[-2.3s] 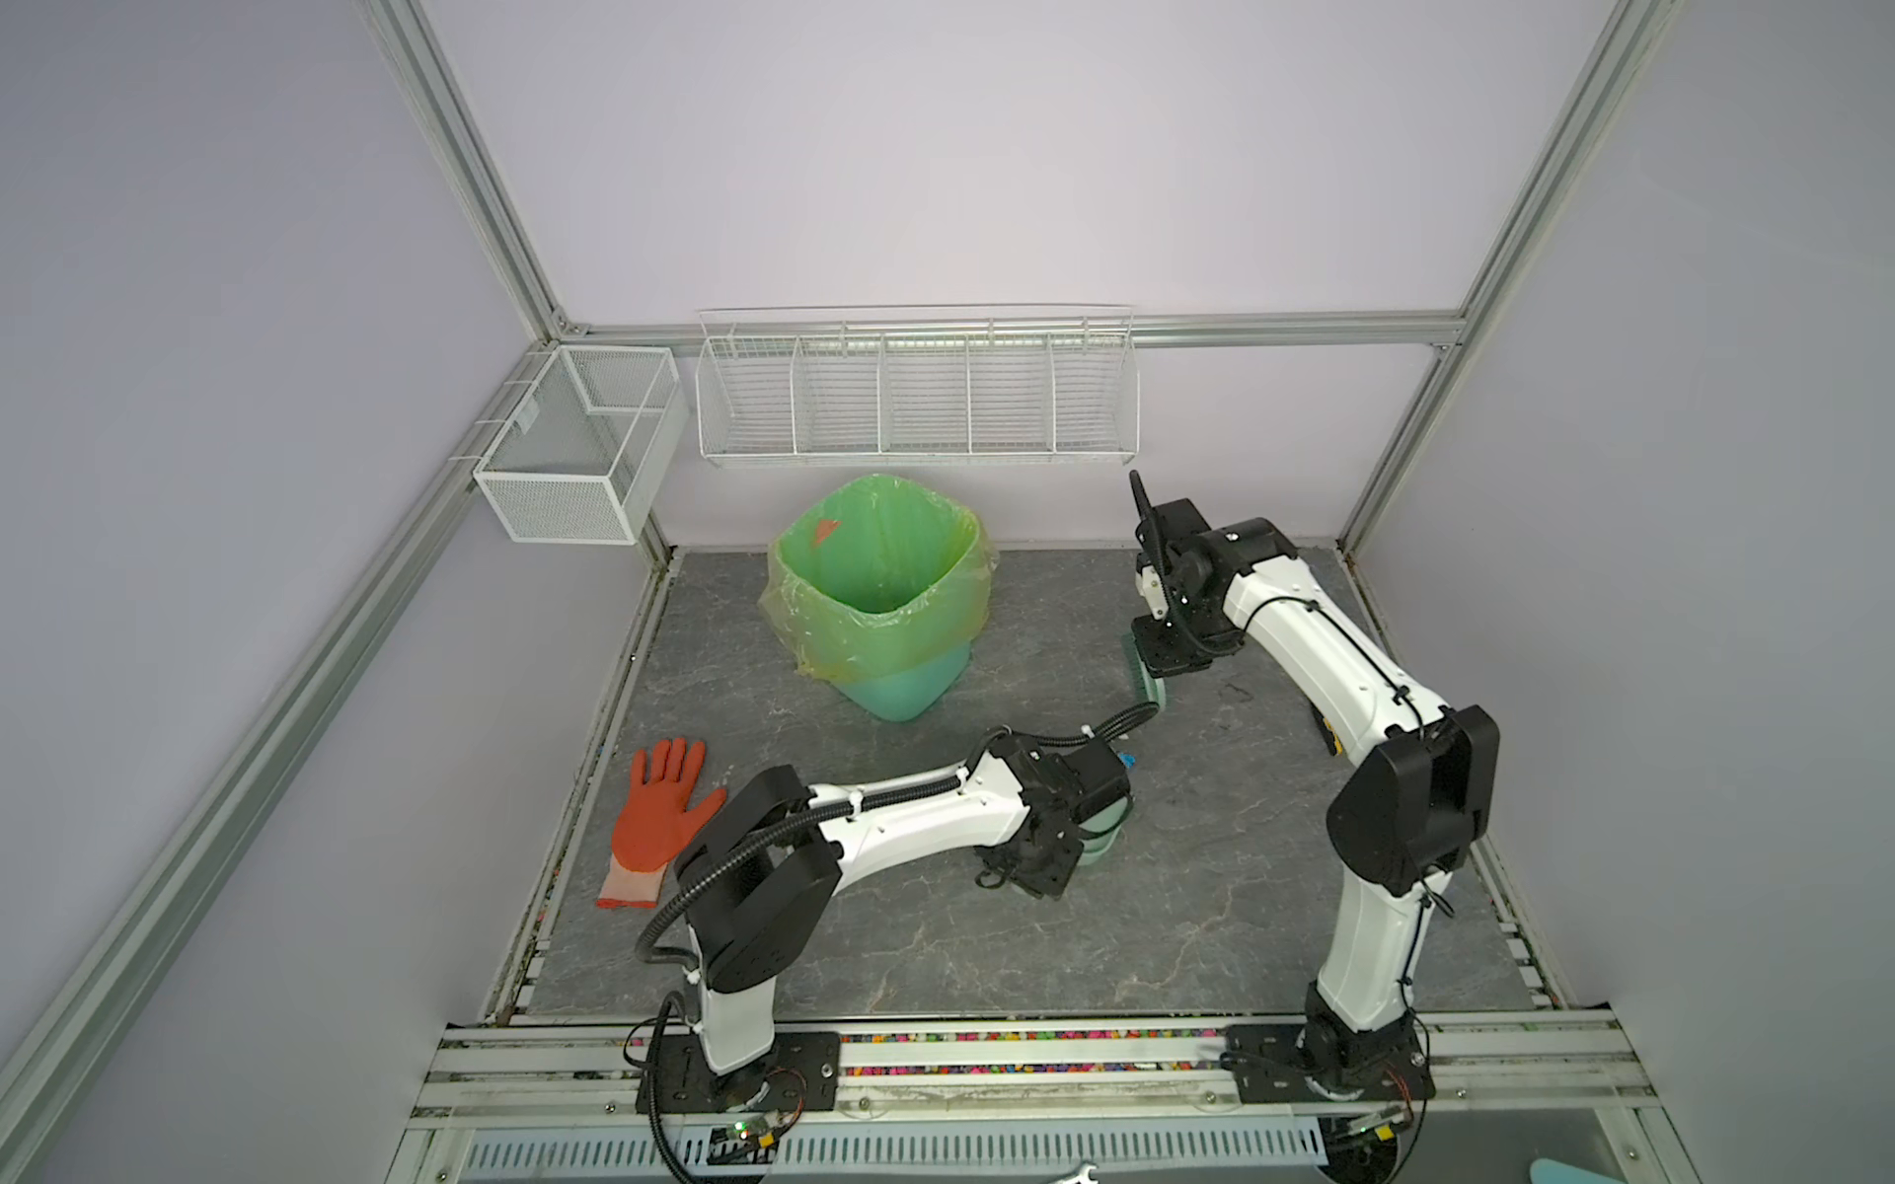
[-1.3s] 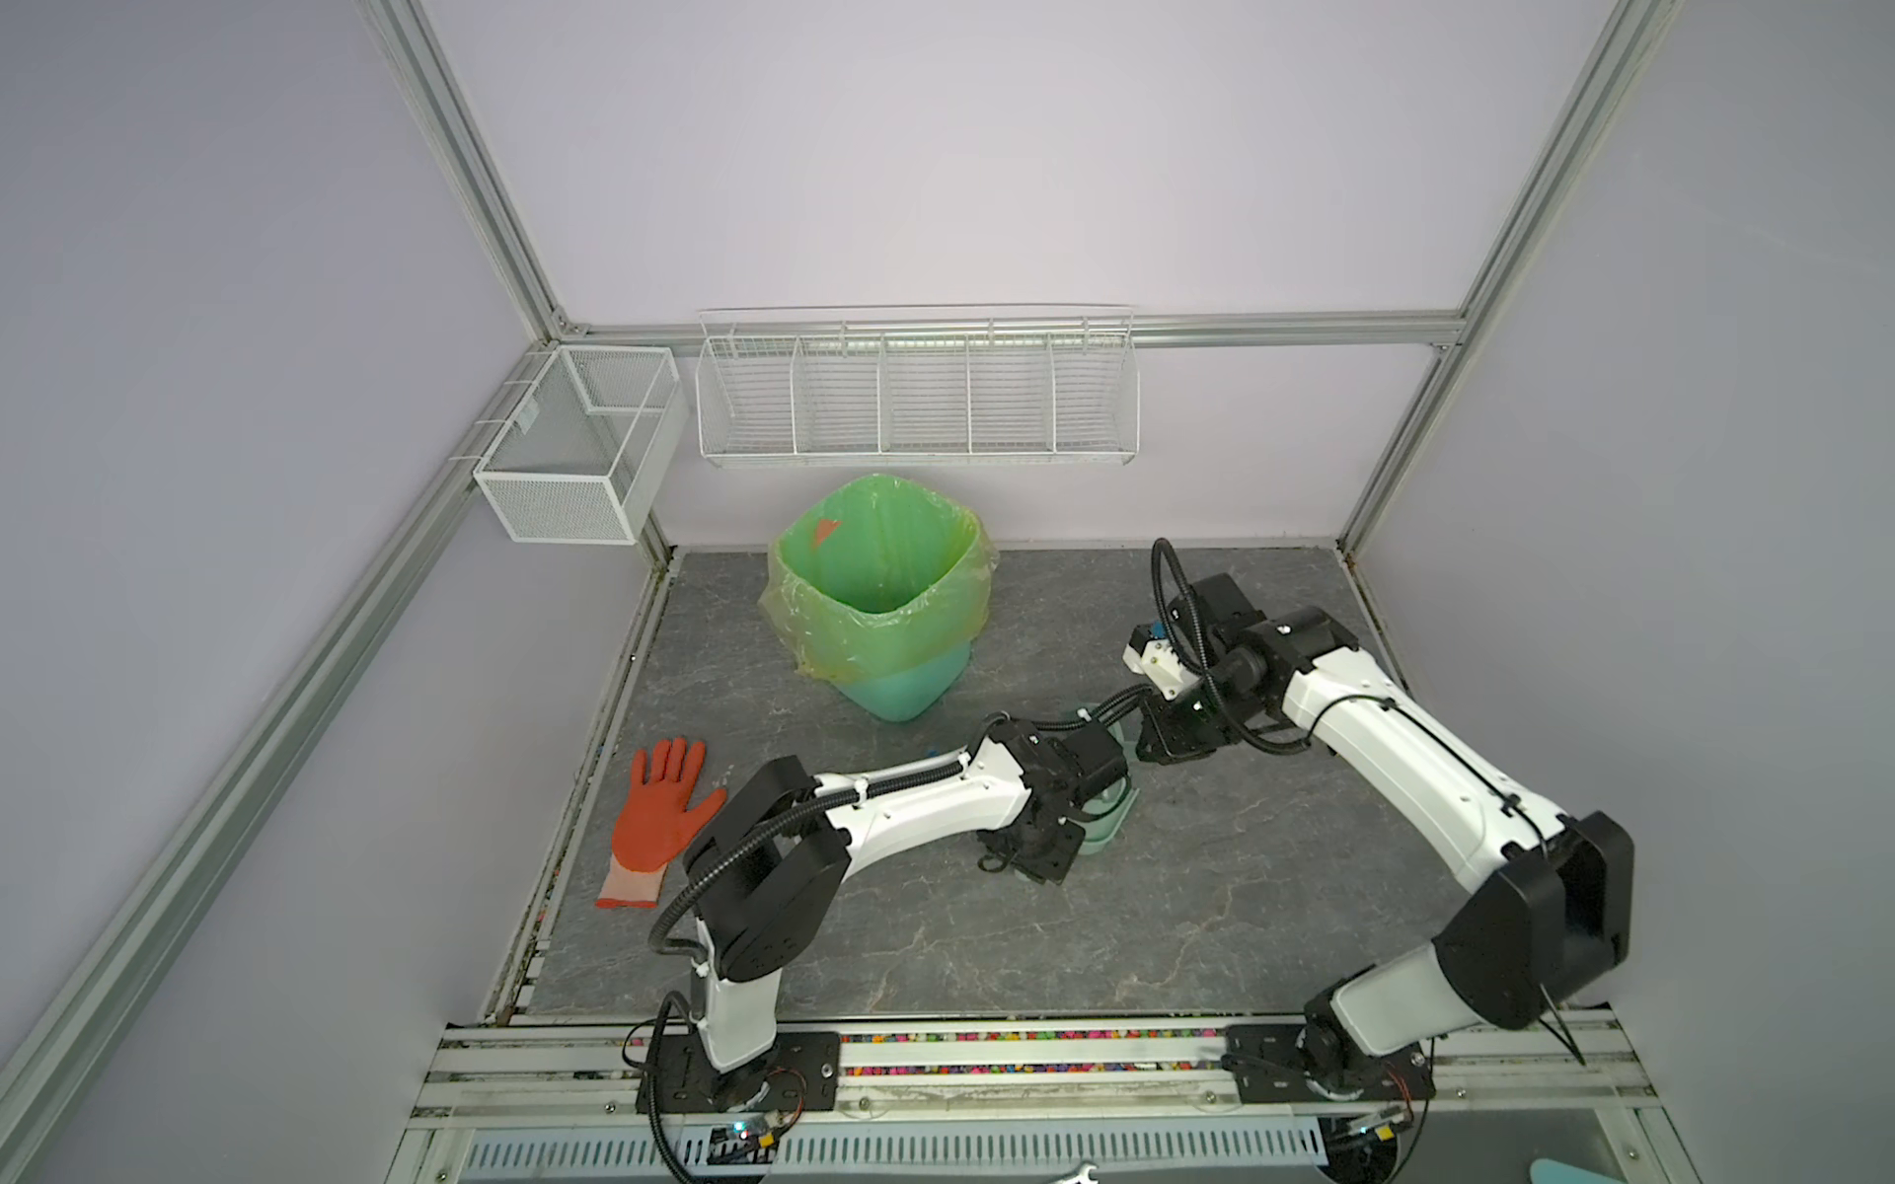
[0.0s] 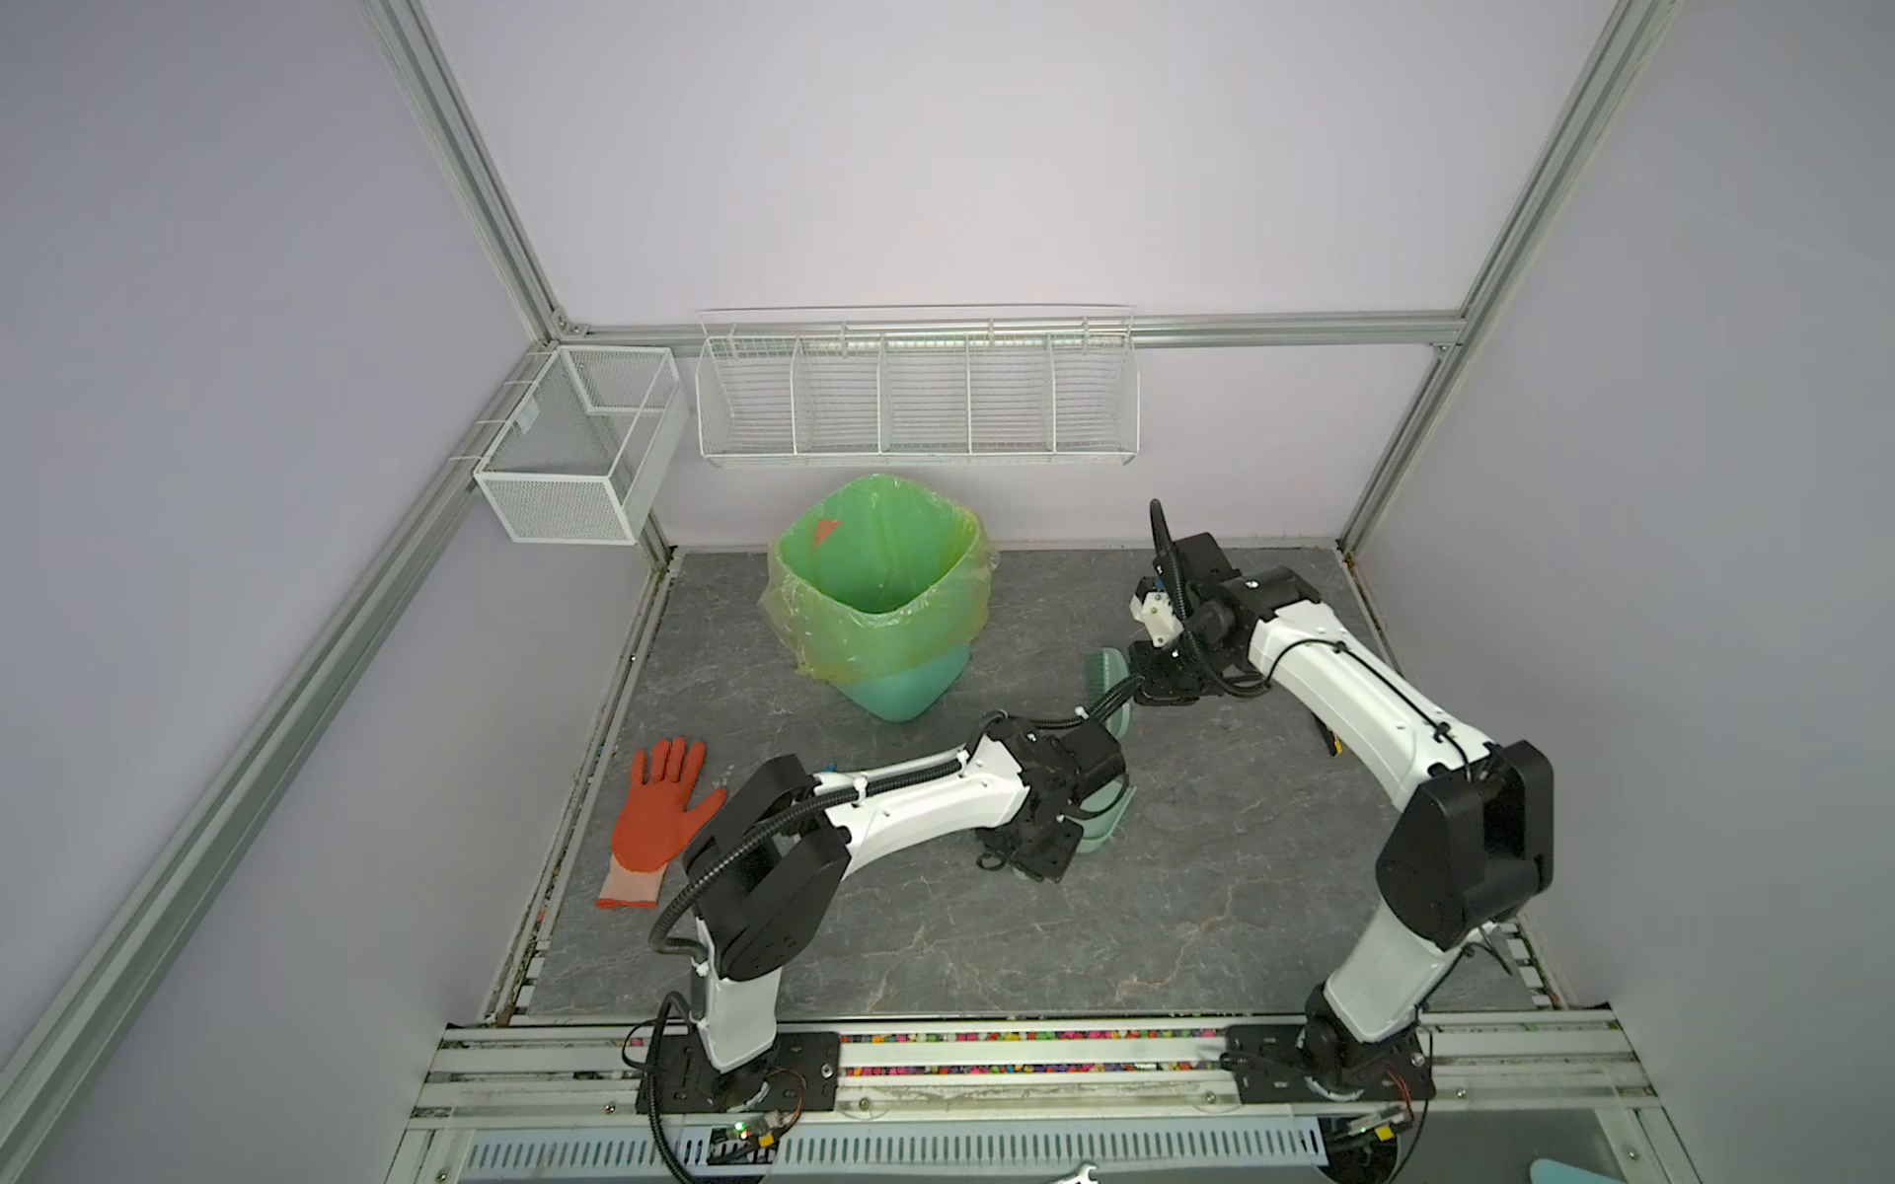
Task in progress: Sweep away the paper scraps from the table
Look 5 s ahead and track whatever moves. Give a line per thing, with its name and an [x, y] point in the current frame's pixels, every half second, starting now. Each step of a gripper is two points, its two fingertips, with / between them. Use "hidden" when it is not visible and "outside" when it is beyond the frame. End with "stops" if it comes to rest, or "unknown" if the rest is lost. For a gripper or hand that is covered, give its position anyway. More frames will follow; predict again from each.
mint green dustpan: [1084, 808] [1081, 802] [1081, 802] [1081, 802] [1081, 802] [1081, 799] [1089, 787] [1117, 748] [1141, 690] [1129, 649] [1104, 609]
mint green hand brush: [1116, 690] [1099, 737] [1122, 719] [1093, 696] [1084, 719] [1125, 707] [1197, 704] [1235, 716] stops
blue and green paper scraps: hidden hidden hidden hidden hidden hidden [1088, 790] [1109, 752] [1125, 707] hidden hidden
left gripper: [1036, 858]/[1054, 867] [1033, 852]/[1051, 861] [1033, 852]/[1051, 861] [1033, 852]/[1051, 861] [1033, 852]/[1051, 861] [1033, 850]/[1051, 858] [1041, 841]/[1059, 850] [1067, 805]/[1084, 814] [1091, 750]/[1108, 759] [1080, 710]/[1098, 719] [1061, 672]/[1078, 681]
right gripper: [1134, 678]/[1140, 696] [1122, 734]/[1125, 752] [1152, 722]/[1152, 740] [1119, 696]/[1119, 713] [1113, 722]/[1113, 740] [1155, 719]/[1149, 737] [1226, 719]/[1220, 734] [1262, 731]/[1256, 746] [1263, 732]/[1257, 747] stops

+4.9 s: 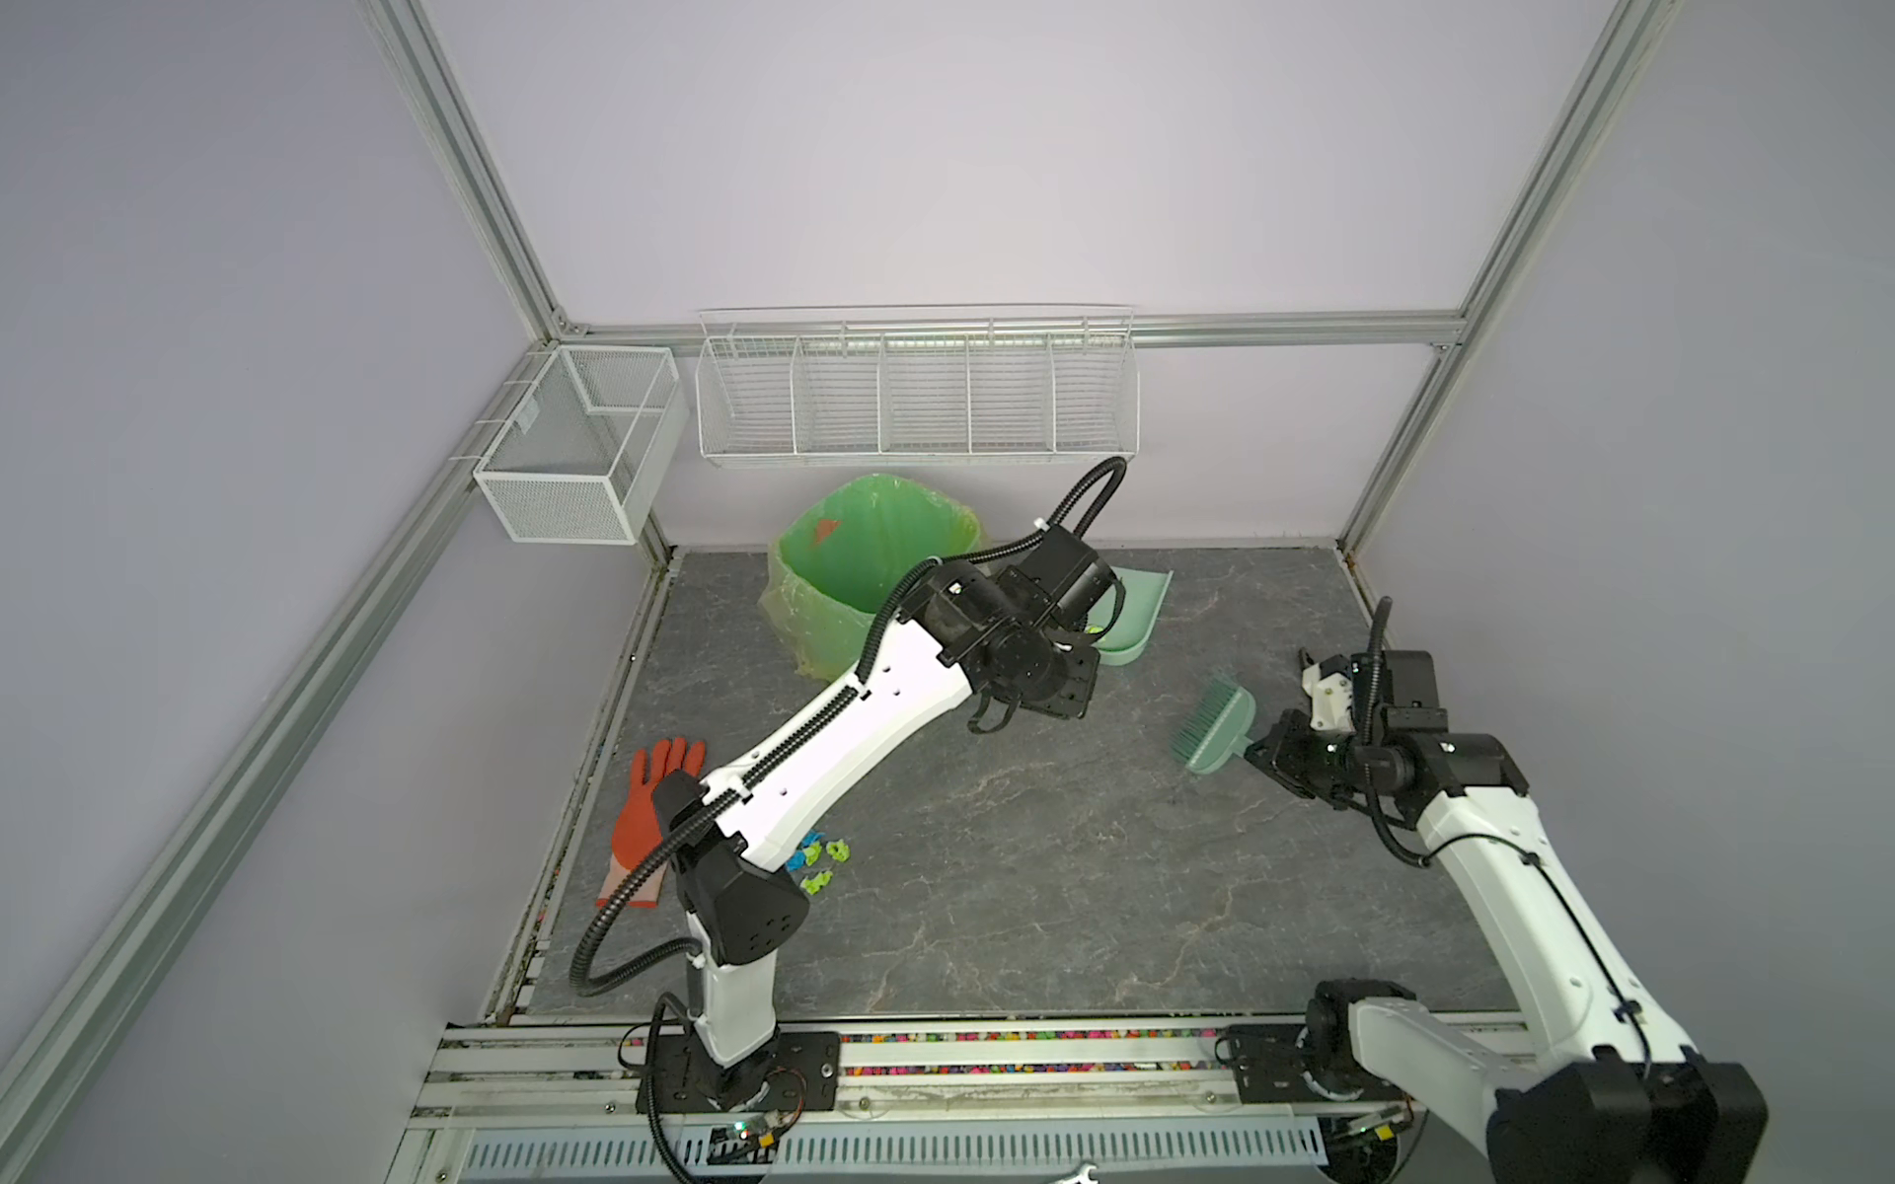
mint green dustpan: [1119, 616] [1045, 582] [971, 549] [923, 531] [907, 532] [891, 523] [881, 500] [882, 508] [873, 533] [924, 568] [992, 613]
mint green hand brush: [1229, 728] [1225, 727] [1221, 726] [1220, 725] [1220, 725] [1217, 723] [1217, 720] [1217, 722] [1179, 710] [1134, 713] [1057, 737]
blue and green paper scraps: hidden hidden [921, 559] [900, 557] [886, 558] [868, 547] hidden hidden hidden hidden hidden
left gripper: [1072, 678]/[1090, 687] [1016, 648]/[1030, 660] [961, 619]/[971, 632] [926, 601]/[930, 617] [916, 593]/[910, 611] [903, 575]/[894, 600] [893, 552]/[884, 581] [894, 559]/[885, 585] [885, 601]/[876, 619] [930, 645]/[927, 663] [968, 693]/[986, 702]
right gripper: [1252, 743]/[1247, 758] [1251, 742]/[1245, 757] [1250, 740]/[1244, 755] [1250, 740]/[1243, 755] [1249, 740]/[1243, 755] [1247, 737]/[1241, 752] [1247, 737]/[1241, 752] [1247, 737]/[1241, 752] [1214, 731]/[1208, 746] [1170, 731]/[1164, 746] [1099, 752]/[1093, 767]

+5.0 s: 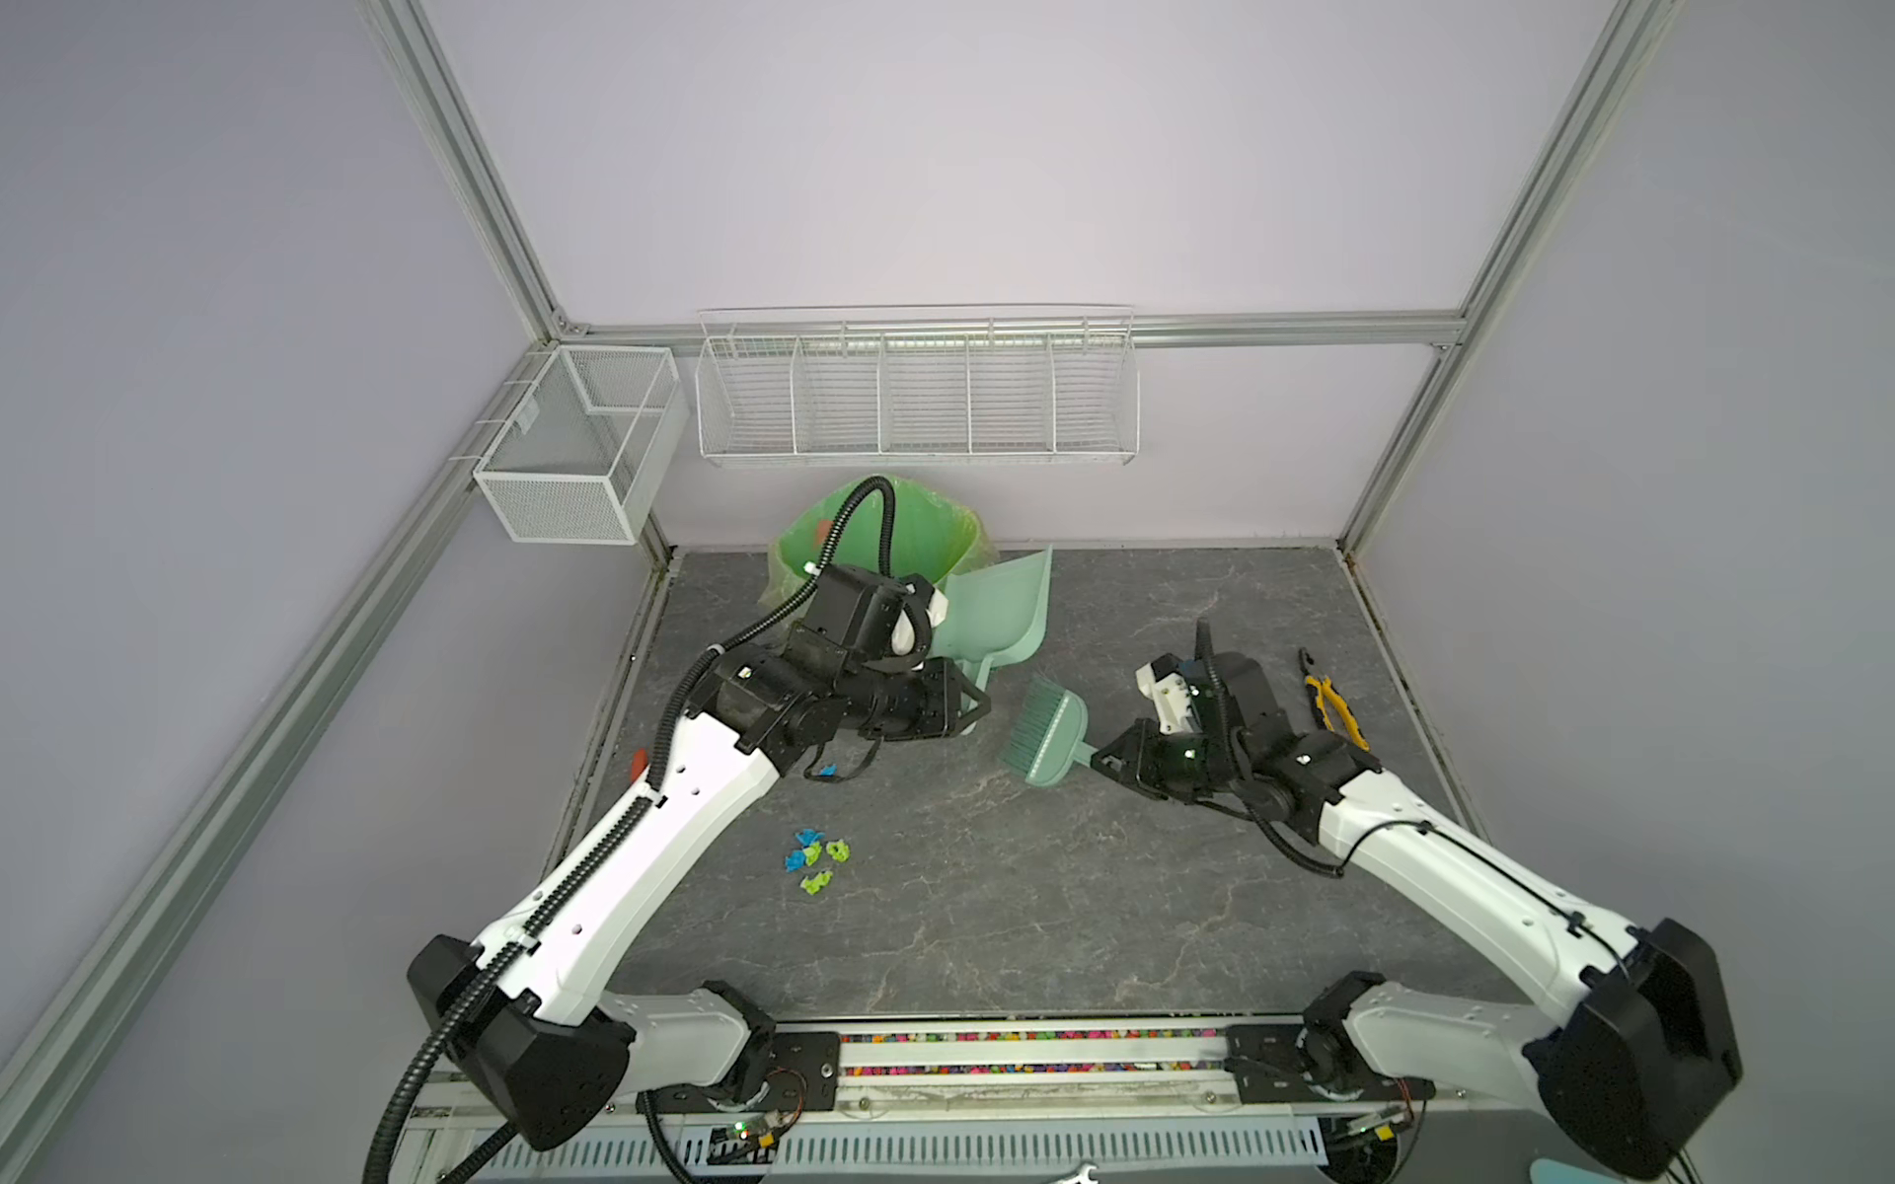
mint green dustpan: [992, 613] [988, 609] [986, 607] [968, 607] [966, 611] [973, 616] [974, 620] [947, 619] [956, 624] [986, 637] [973, 671]
mint green hand brush: [1057, 737] [972, 763] [880, 769] [842, 763] [837, 791] [873, 813] [876, 821] [826, 855] [887, 839] [1007, 789] [995, 781]
green bin with plastic liner: [882, 595] [882, 595] [880, 595] [864, 591] [855, 587] [853, 586] [853, 586] [838, 586] stops
blue paper scraps: [802, 852] [802, 852] [802, 852] [802, 852] [801, 864] [803, 874] [805, 876] [794, 882] [837, 860] [959, 793] hidden
lime green paper scraps: [823, 867] [823, 867] [823, 867] [823, 867] [823, 869] [821, 881] [820, 888] [796, 912] [858, 897] [991, 843] [1000, 842]
left gripper: [968, 693]/[986, 702] [957, 687]/[975, 693] [952, 682]/[969, 688] [930, 681]/[948, 687] [928, 683]/[945, 689] [933, 687]/[951, 693] [932, 691]/[950, 697] [912, 687]/[930, 693] [920, 694]/[938, 700] [943, 715]/[961, 721] [936, 754]/[953, 760]
right gripper: [1099, 752]/[1093, 767] [1016, 777]/[1010, 792] [922, 781]/[916, 796] [881, 775]/[875, 790] [873, 797]/[868, 812] [911, 816]/[905, 831] [914, 823]/[910, 838] [864, 850]/[864, 867] [924, 835]/[924, 853] [1040, 792]/[1039, 809] [1026, 783]/[1025, 800]

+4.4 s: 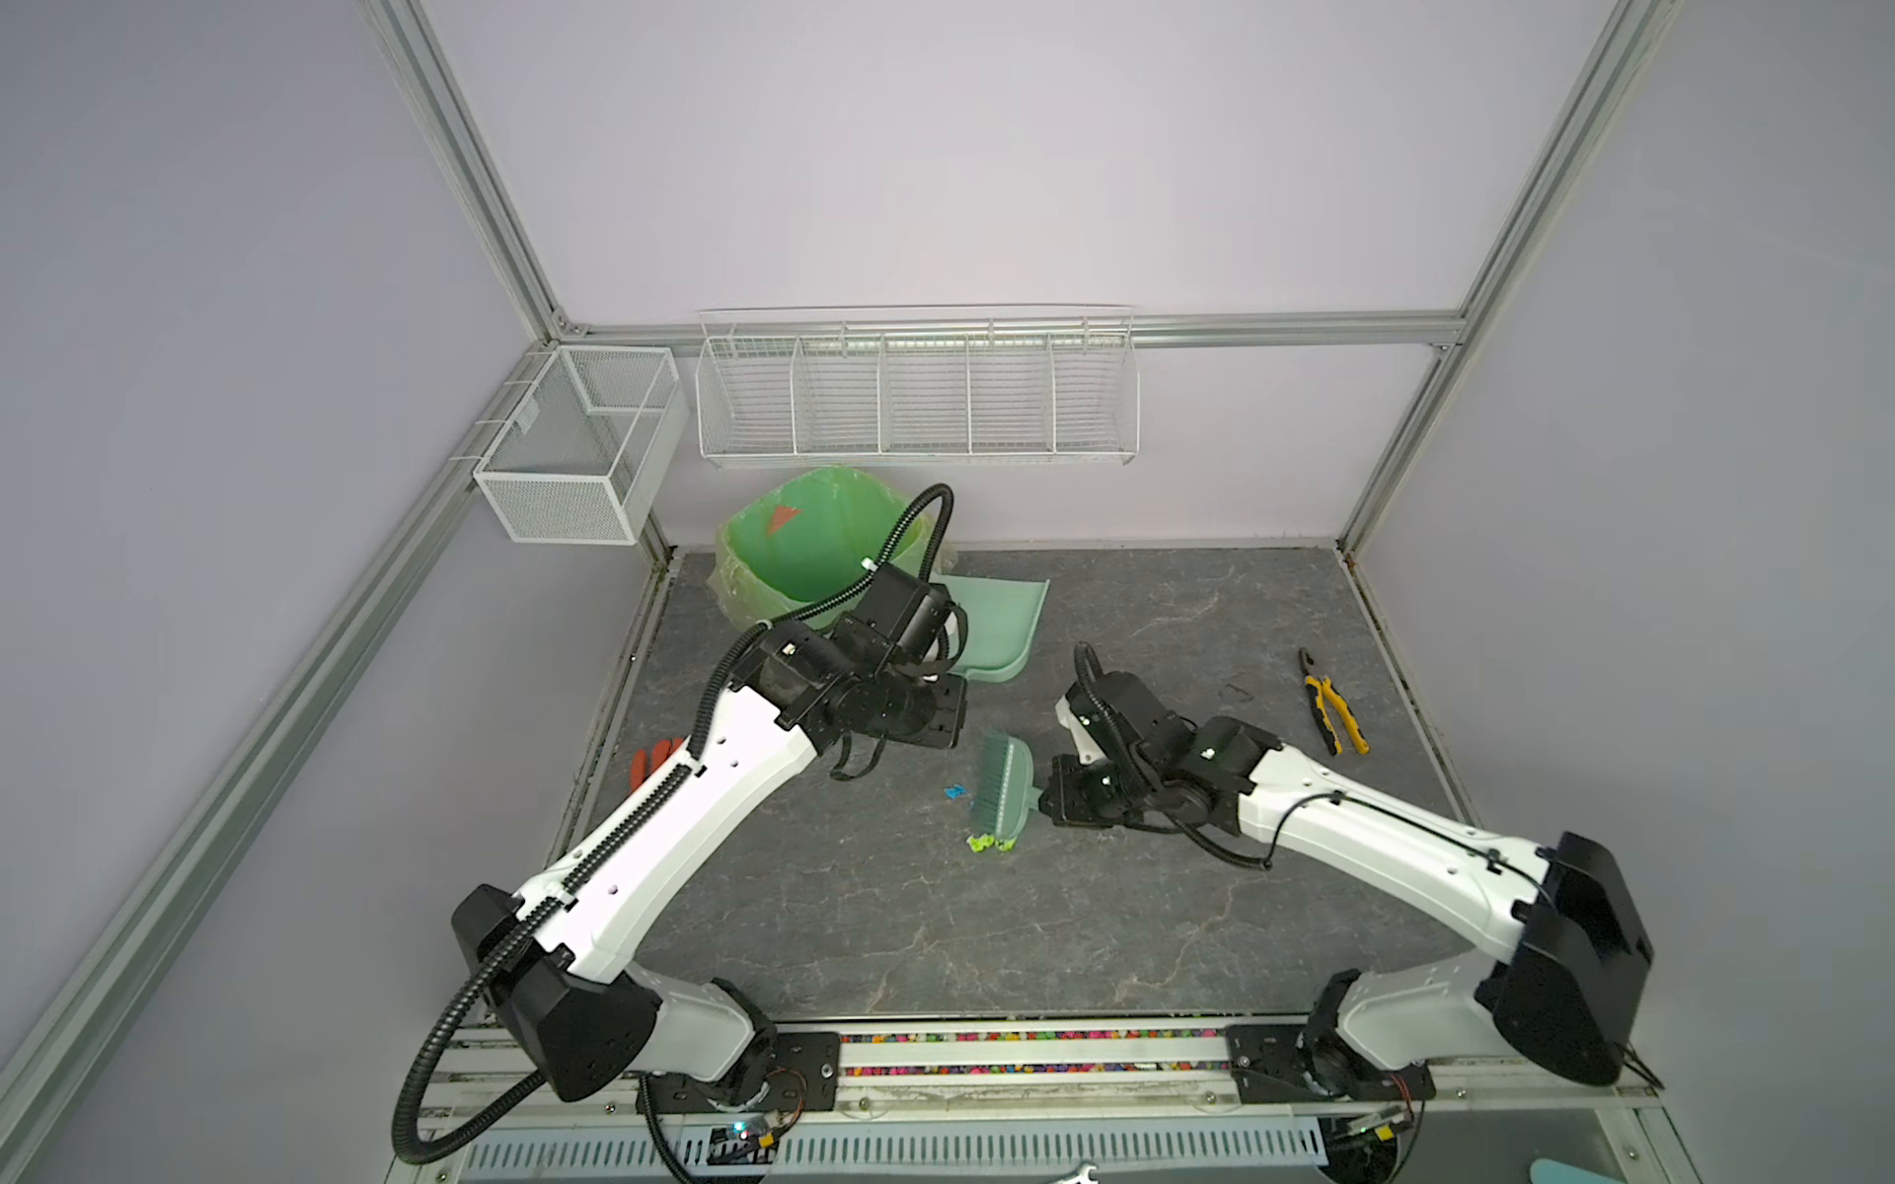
mint green dustpan: [989, 630] [976, 665] [962, 699] [939, 722] [913, 729] [921, 739] [948, 747] [985, 763] [999, 786] [989, 804] [989, 820]
mint green hand brush: [1010, 790] [998, 783] [986, 776] [1028, 773] [1040, 775] [1052, 809] [1081, 785] [1125, 765] [1153, 776] stops
blue paper scraps: [959, 793] hidden hidden [1010, 823] [1007, 826] [1013, 822] [1036, 787] stops
lime green paper scraps: [989, 844] [998, 842] [1007, 841] [1009, 843] [1010, 847] hidden [1081, 829] [1081, 815] stops
left gripper: [944, 707]/[962, 713] [937, 746]/[955, 752] [930, 784]/[947, 790] [917, 806]/[937, 809] [900, 805]/[921, 808] [904, 809]/[925, 812] [924, 815]/[945, 821] [946, 829]/[965, 837] [951, 846]/[968, 855] [941, 863]/[958, 872] [939, 879]/[956, 888]
right gripper: [1042, 793]/[1042, 811] [1029, 784]/[1027, 802] [1016, 776]/[1013, 793] [1062, 778]/[1059, 793] [1081, 786]/[1078, 801] [1089, 810]/[1089, 827] [1117, 784]/[1117, 802] [1161, 768]/[1161, 786] [1179, 769]/[1181, 787] [1174, 768]/[1177, 785] [1161, 764]/[1164, 781]

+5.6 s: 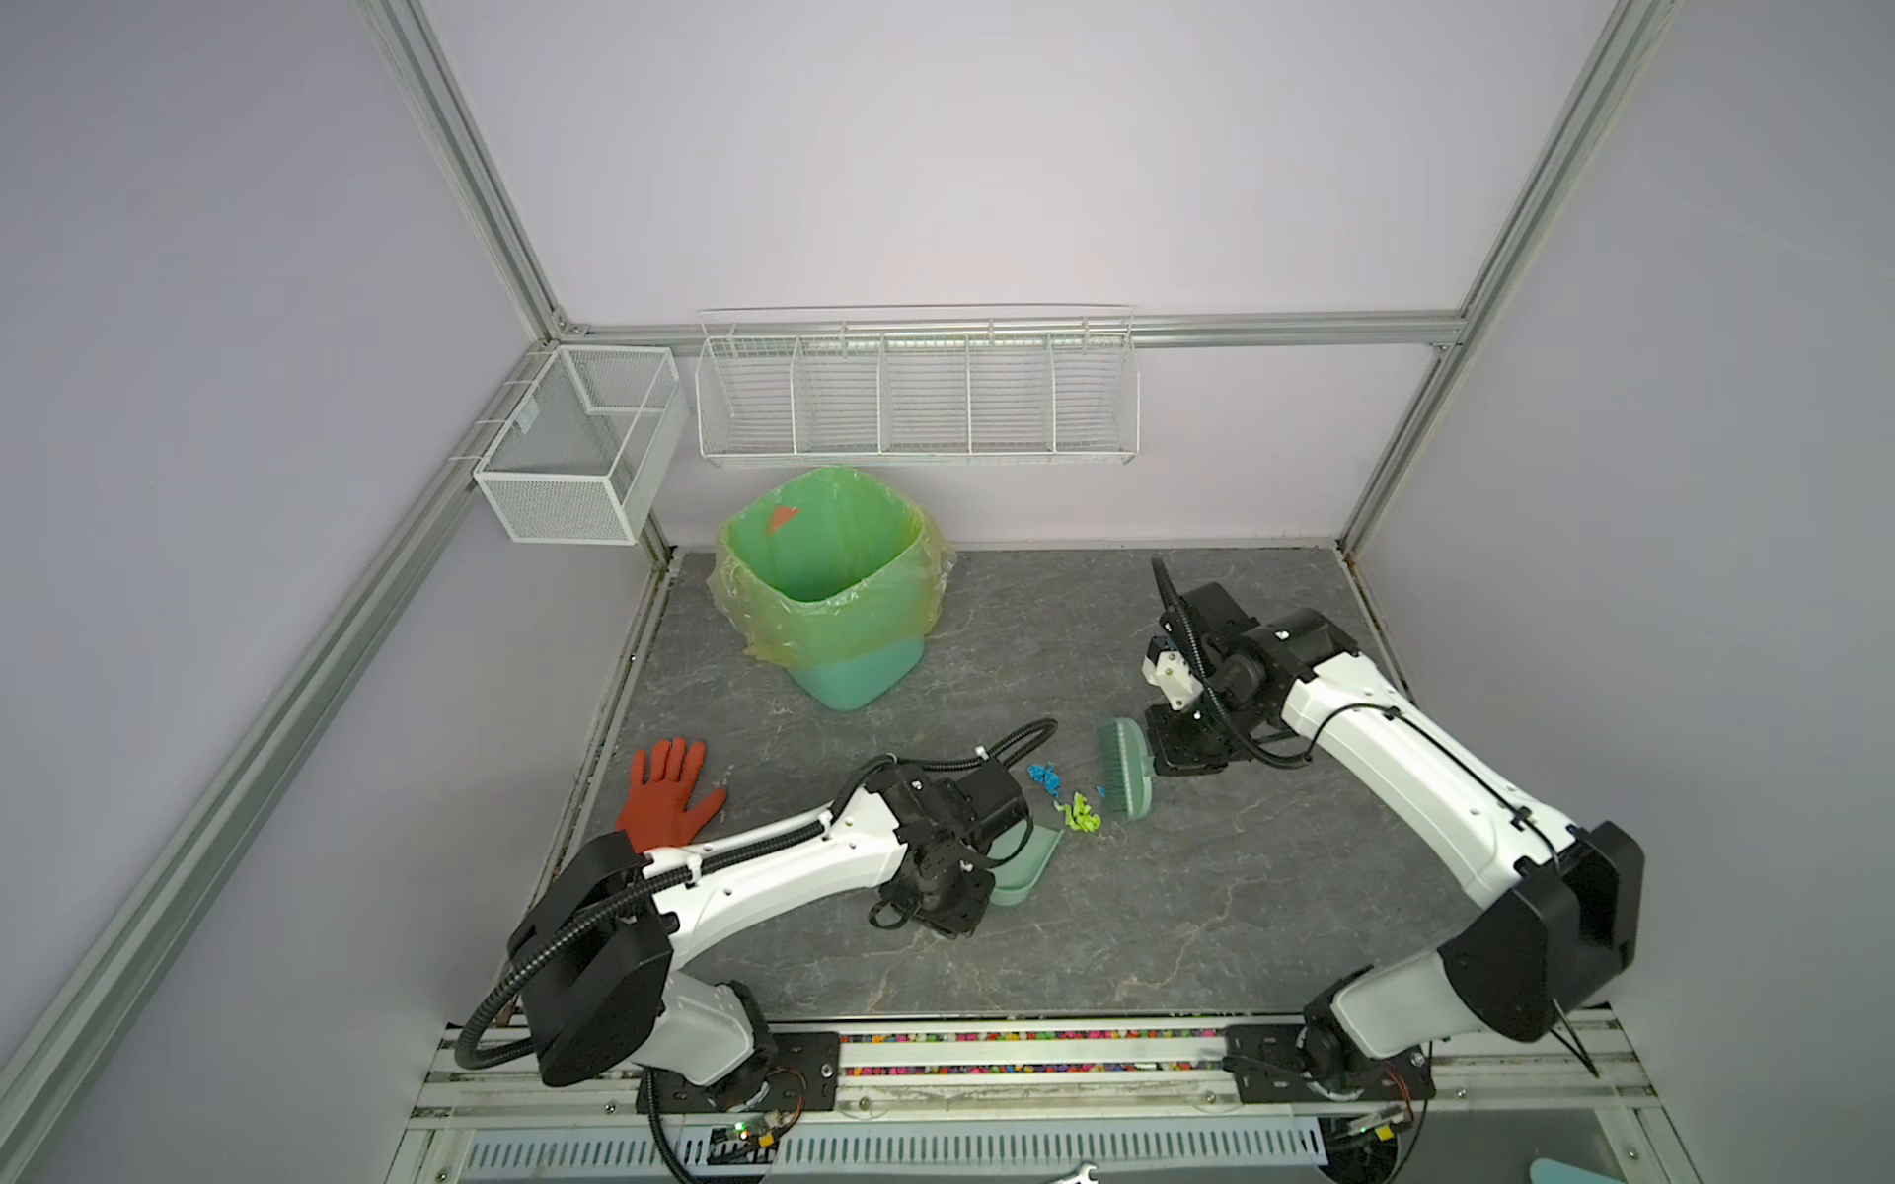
mint green hand brush: [1134, 767] [1118, 778] [1102, 784] [1092, 766] [1086, 726] [1082, 738] [1078, 789] [1090, 743] [1063, 702] [1051, 713] [1059, 744]
blue paper scraps: [1045, 778] [1050, 780] [1054, 781] hidden [1054, 778] [1049, 807] [1041, 855] [1036, 867] [1027, 876] stops
right gripper: [1155, 749]/[1158, 767] [1138, 760]/[1143, 778] [1125, 767]/[1130, 785] [1123, 755]/[1126, 773] [1107, 715]/[1112, 733] [1102, 727]/[1107, 745] [1109, 780]/[1112, 798] [1119, 737]/[1122, 755] [1081, 687]/[1087, 704] [1069, 696]/[1075, 713] [1084, 732]/[1088, 750]

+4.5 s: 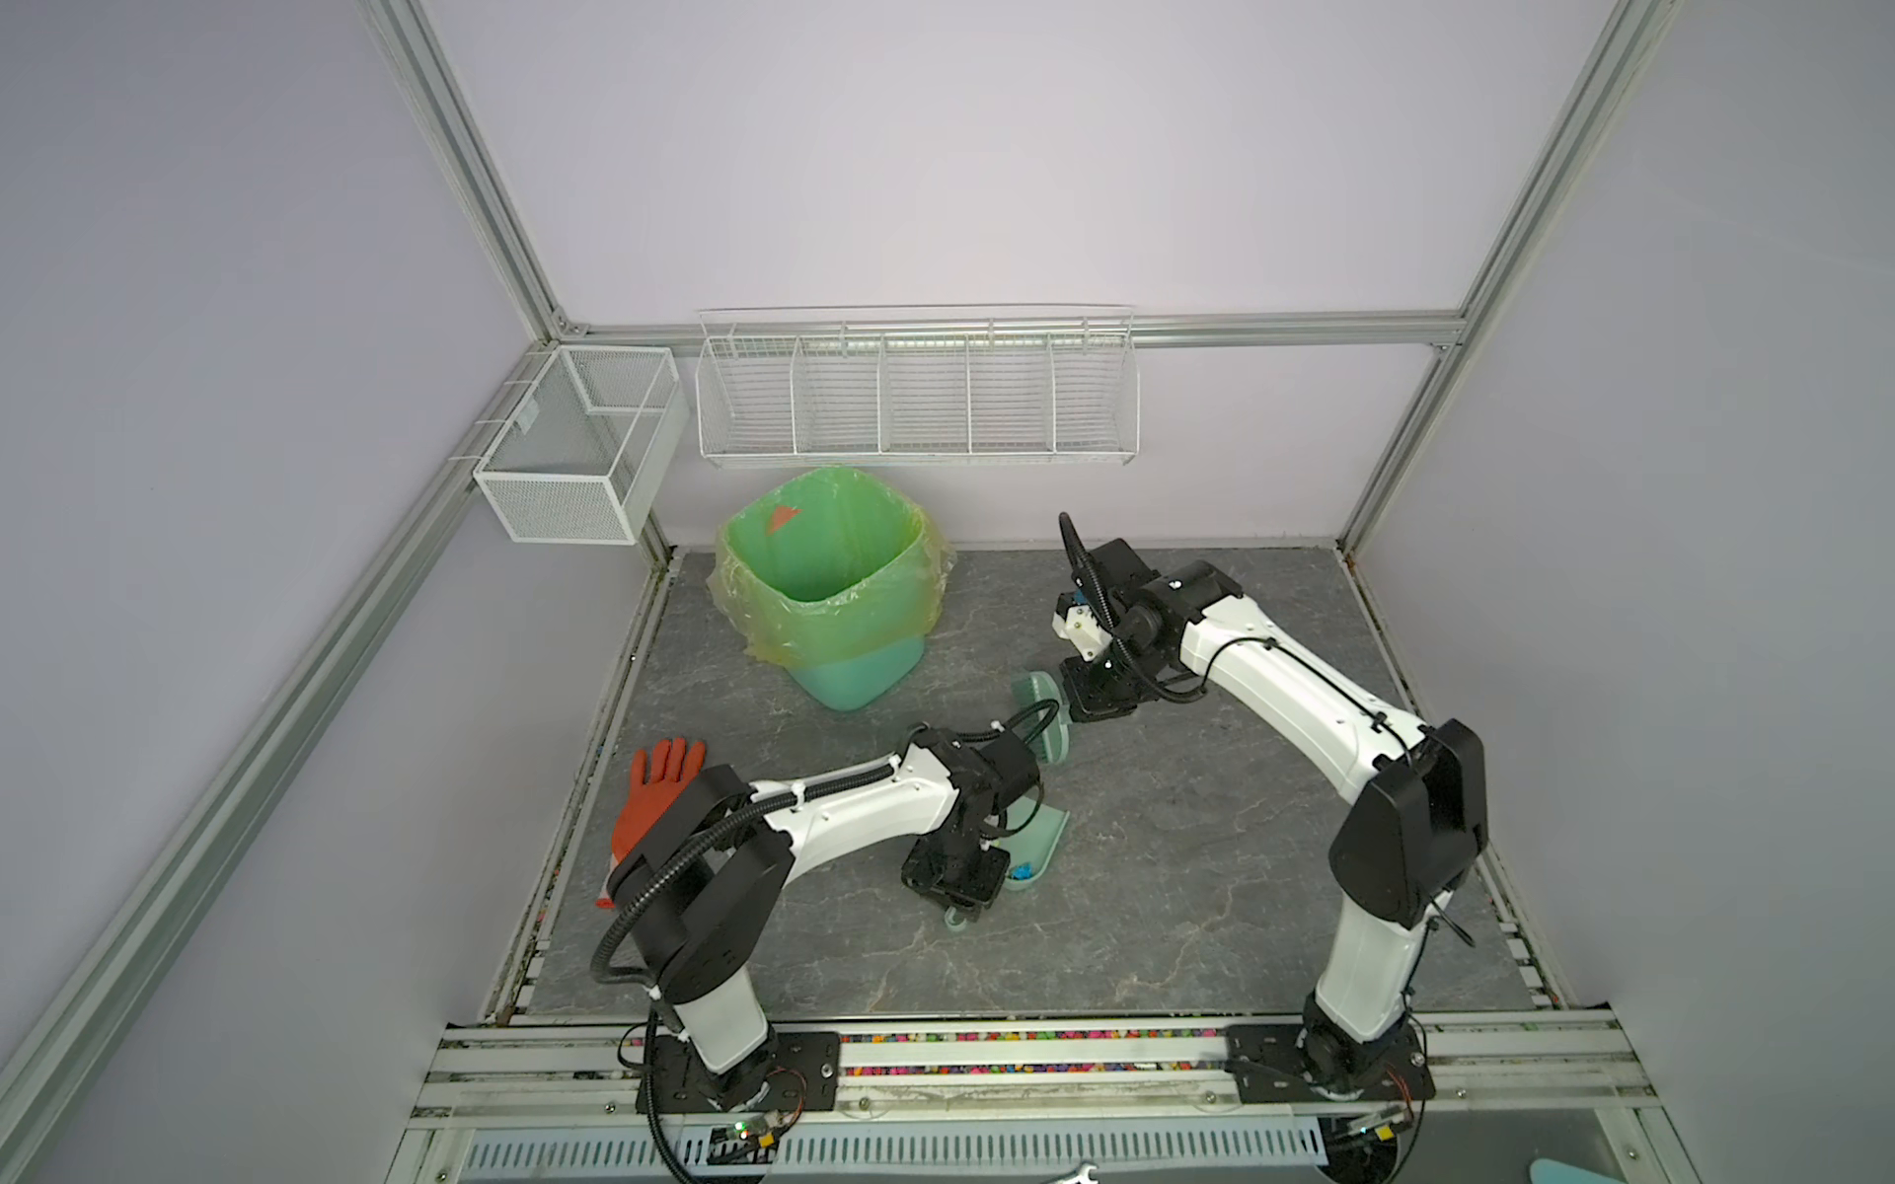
mint green dustpan: [1013, 850] [1011, 844] [1010, 841] [1045, 773] [1039, 648] [1049, 606] [1007, 550] [934, 508] [882, 504] [858, 505] [850, 503]
mint green hand brush: [1051, 713] [1059, 744] [1078, 752] [1140, 713] [1170, 725] [1167, 742] stops
blue paper scraps: [1022, 870] [1020, 864] [1019, 858] [1051, 799] [1051, 672] [1056, 632] [1017, 579] [948, 540] [894, 530] hidden hidden
lime green paper scraps: hidden hidden hidden hidden [1027, 666] [1030, 624] [993, 570] [926, 535] [878, 533] hidden hidden
left gripper: [953, 894]/[971, 903] [953, 890]/[971, 899] [953, 885]/[971, 894] [986, 835]/[1004, 844] [992, 722]/[1013, 728] [1002, 685]/[1022, 691] [972, 636]/[993, 642] [922, 600]/[937, 608] [899, 583]/[901, 598] [888, 571]/[882, 590] [882, 562]/[874, 585]
right gripper: [1069, 696]/[1075, 713] [1084, 732]/[1088, 750] [1110, 743]/[1113, 761] [1173, 713]/[1170, 731] [1199, 734]/[1196, 752] [1197, 749]/[1194, 767] [1200, 760]/[1197, 778] stops

